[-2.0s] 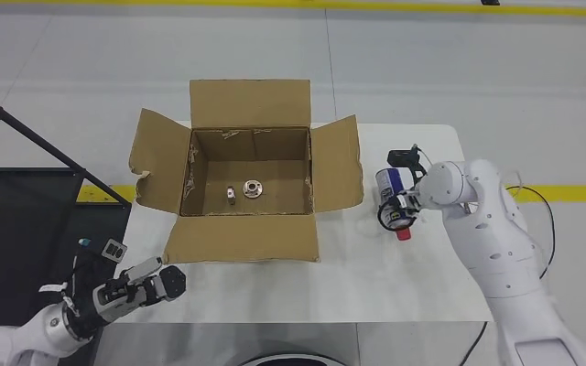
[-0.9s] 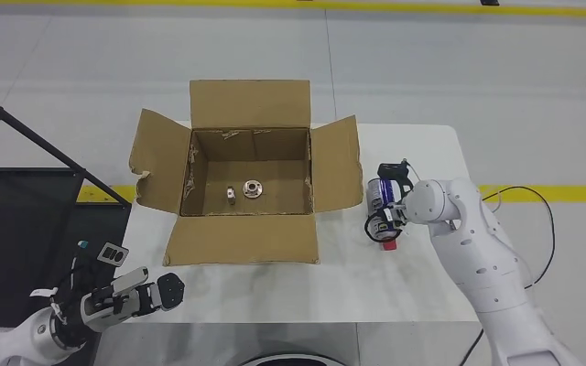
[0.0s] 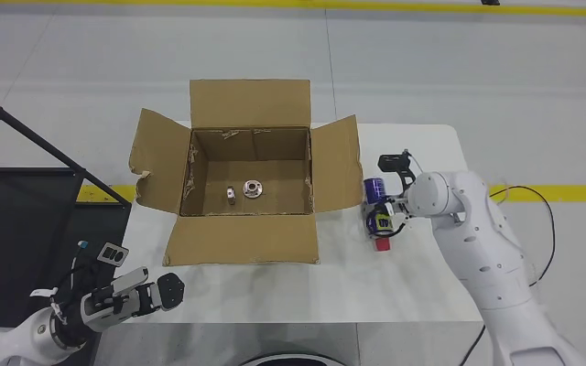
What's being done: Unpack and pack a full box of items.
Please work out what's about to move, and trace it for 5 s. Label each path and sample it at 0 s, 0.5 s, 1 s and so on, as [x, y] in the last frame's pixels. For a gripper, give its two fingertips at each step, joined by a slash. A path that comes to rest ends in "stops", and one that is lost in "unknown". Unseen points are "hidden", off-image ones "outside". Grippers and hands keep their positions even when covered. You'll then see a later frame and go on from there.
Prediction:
blue WD-40 spray can with red cap: [377, 212] [369, 212] [360, 213] [353, 214] [346, 214] [335, 215] [324, 215] [324, 215] [324, 215] [324, 215] hidden
robot's left gripper: [183, 287]/[140, 272] [160, 252]/[99, 240] [106, 230]/[17, 220] [97, 228]/[10, 217] [98, 228]/[10, 216] [101, 227]/[24, 211] [122, 233]/[66, 215] [141, 244]/[108, 223] [162, 254]/[138, 231] [165, 255]/[143, 230] [160, 256]/[138, 230]
robot's right gripper: [362, 208]/[411, 205] [364, 182]/[417, 175] [332, 144]/[391, 124] [265, 147]/[317, 117] [261, 158]/[312, 127] [229, 184]/[270, 149] [224, 191]/[264, 159] [226, 187]/[267, 158] [229, 193]/[270, 166] [234, 196]/[265, 176] [242, 192]/[259, 181]

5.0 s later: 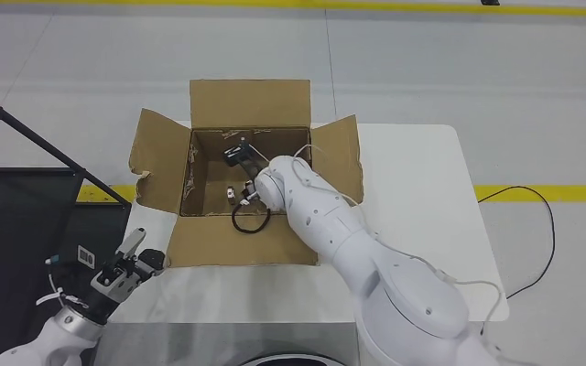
round metal flange: [253, 188] [253, 188] [253, 187] [257, 187] hidden hidden hidden hidden [259, 178] [247, 152] [254, 150]
robot's right gripper: [242, 192]/[259, 181] [243, 191]/[261, 180] [246, 192]/[259, 185] [252, 189]/[257, 186] [265, 195]/[271, 190] [251, 195]/[282, 176] [253, 193]/[272, 181] [259, 193]/[265, 189] [255, 177]/[260, 173] [243, 152]/[248, 148] [241, 146]/[247, 142]

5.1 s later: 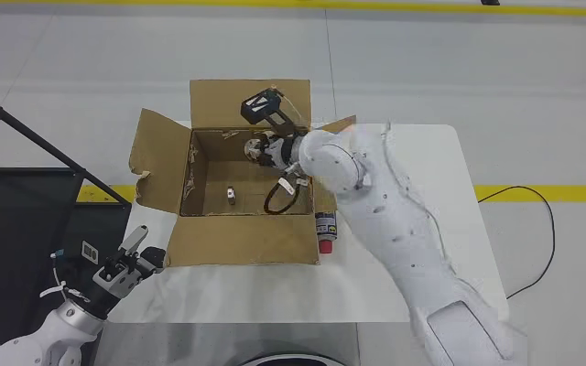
round metal flange: [255, 149] [389, 165] [406, 200] [398, 207] [396, 210] [396, 211] hidden [396, 211] stops
robot's left gripper: [162, 254]/[141, 227] [162, 254]/[141, 227] [162, 254]/[141, 227] [162, 254]/[141, 227] [162, 254]/[141, 227] [158, 250]/[135, 224] [135, 249]/[104, 224] [129, 254]/[95, 230] stops
robot's right gripper: [252, 150]/[258, 146] [384, 163]/[393, 161] [400, 196]/[408, 196] [394, 203]/[401, 204] [389, 207]/[402, 208] [369, 174]/[426, 173] [288, 124]/[349, 96] [241, 146]/[291, 103] [236, 181]/[274, 133] [249, 187]/[280, 137] [258, 194]/[286, 143]

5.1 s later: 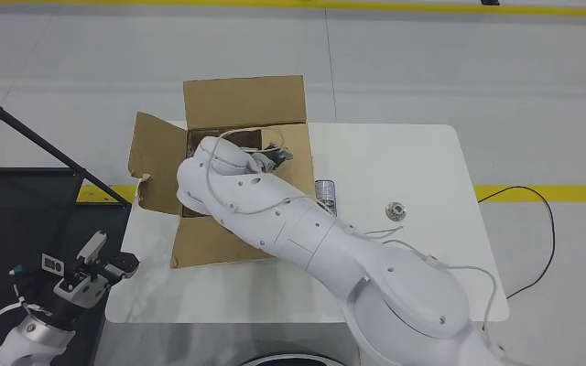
open cardboard box: [237, 172] [240, 169] [243, 167] [247, 165] [250, 164] [253, 164] [254, 163] [254, 165] [251, 168] [244, 176] [243, 176]
blue WD-40 spray can with red cap: [326, 215] [330, 215] [333, 215] hidden hidden [340, 215] stops
robot's left gripper: [132, 258]/[98, 233] [132, 259]/[99, 234] [136, 257]/[104, 233] [154, 263]/[128, 238] [185, 266]/[165, 244] [218, 257]/[203, 236] [230, 240]/[228, 236] [225, 243]/[225, 242] [212, 247]/[212, 247] [200, 256]/[200, 256] [192, 254]/[192, 254]
robot's right gripper: [260, 194]/[287, 144] [264, 185]/[292, 135] [273, 166]/[307, 117] [283, 150]/[323, 103] [292, 138]/[337, 94] [316, 130]/[368, 92] [332, 131]/[387, 97] [337, 132]/[392, 100] [341, 133]/[396, 103] [333, 153]/[387, 125] [329, 176]/[379, 148]

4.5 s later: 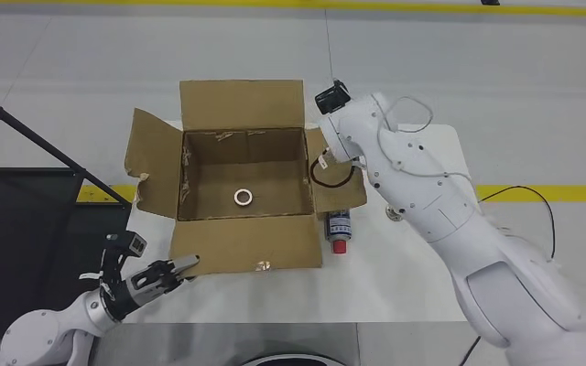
robot's left gripper: [200, 256]/[200, 256] [192, 254]/[192, 254] [190, 260]/[180, 244] [175, 261]/[152, 236] [149, 252]/[119, 227] [140, 252]/[105, 228] [141, 252]/[104, 227] [149, 252]/[113, 227] [153, 251]/[119, 225] [174, 251]/[155, 233] [178, 246]/[177, 246]
robot's right gripper: [333, 153]/[387, 125] [329, 176]/[379, 148] [326, 184]/[375, 152] [275, 161]/[329, 122] [231, 187]/[274, 152] [227, 200]/[260, 176] [229, 199]/[260, 180] [227, 195]/[269, 176] [228, 193]/[274, 177] [228, 188]/[276, 174] [229, 186]/[277, 174]

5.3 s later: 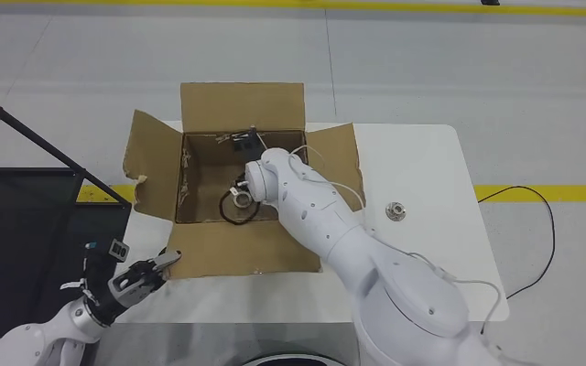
open cardboard box: [244, 179] [245, 182] [254, 185] [252, 187] [254, 191] [254, 194] [254, 194] [254, 192] [253, 184] stops
small metal ring: [243, 199] [244, 201] [251, 205] [252, 207] [253, 209] [253, 212] [253, 210] [252, 201] [248, 174] [263, 174] [274, 184]
robot's left gripper: [181, 251]/[181, 251] [187, 256]/[187, 256] [199, 263]/[199, 263] [193, 263]/[193, 263] [197, 272]/[197, 272] [198, 277]/[198, 277] [198, 278]/[198, 277] [195, 273]/[195, 273] [186, 256]/[185, 255] [186, 263]/[168, 241] [184, 267]/[161, 240]
robot's right gripper: [229, 184]/[278, 172] [232, 178]/[282, 168] [235, 178]/[285, 168] [237, 191]/[287, 177] [243, 206]/[277, 193] [249, 208]/[271, 200] [251, 212]/[265, 207] [257, 201]/[258, 200] [251, 172]/[252, 171] [263, 165]/[263, 165] [278, 179]/[278, 178]

